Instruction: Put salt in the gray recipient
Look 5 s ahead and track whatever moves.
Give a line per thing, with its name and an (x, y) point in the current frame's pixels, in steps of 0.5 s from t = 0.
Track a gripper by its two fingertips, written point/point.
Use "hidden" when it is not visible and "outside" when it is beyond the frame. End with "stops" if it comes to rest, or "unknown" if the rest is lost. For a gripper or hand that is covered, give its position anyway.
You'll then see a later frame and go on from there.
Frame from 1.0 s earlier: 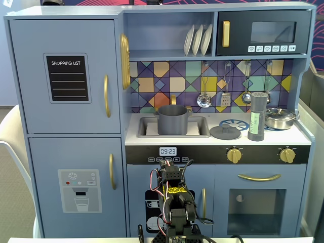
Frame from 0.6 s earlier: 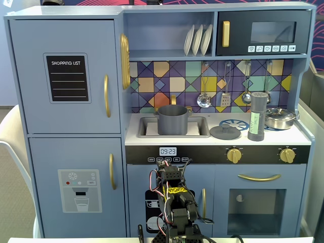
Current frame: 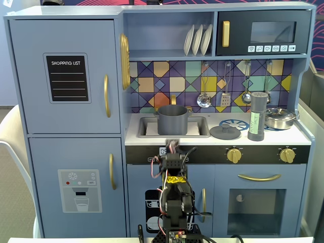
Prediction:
gray salt shaker with green label: (257, 116) (257, 116) (257, 116) (257, 116) (257, 116) (248, 111) (210, 91) (170, 79) (158, 75) (158, 74) (159, 78)
black robot gripper: (177, 157)/(173, 157) (210, 132)/(206, 131) (249, 116)/(239, 114) (266, 119)/(248, 116) (270, 116)/(253, 113) (258, 108)/(246, 103) (216, 95)/(213, 81) (173, 87)/(179, 70) (157, 81)/(167, 67) (154, 79)/(166, 67) (155, 82)/(168, 70)

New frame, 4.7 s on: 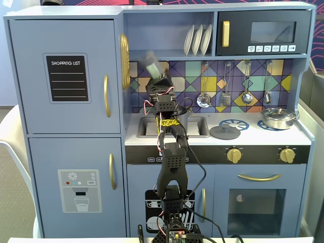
gray salt shaker with green label: (158, 75) (159, 79) (160, 83) (168, 86) (207, 87) (240, 93) (256, 105) (259, 113) (258, 116) stops
black robot gripper: (154, 79)/(167, 68) (155, 83)/(168, 72) (156, 87)/(169, 76) (166, 90)/(177, 79) (213, 87)/(209, 80) (252, 90)/(238, 85) (269, 100)/(253, 98) (270, 108)/(255, 106) (272, 116)/(254, 113) (251, 123)/(237, 118) (208, 147)/(200, 145)

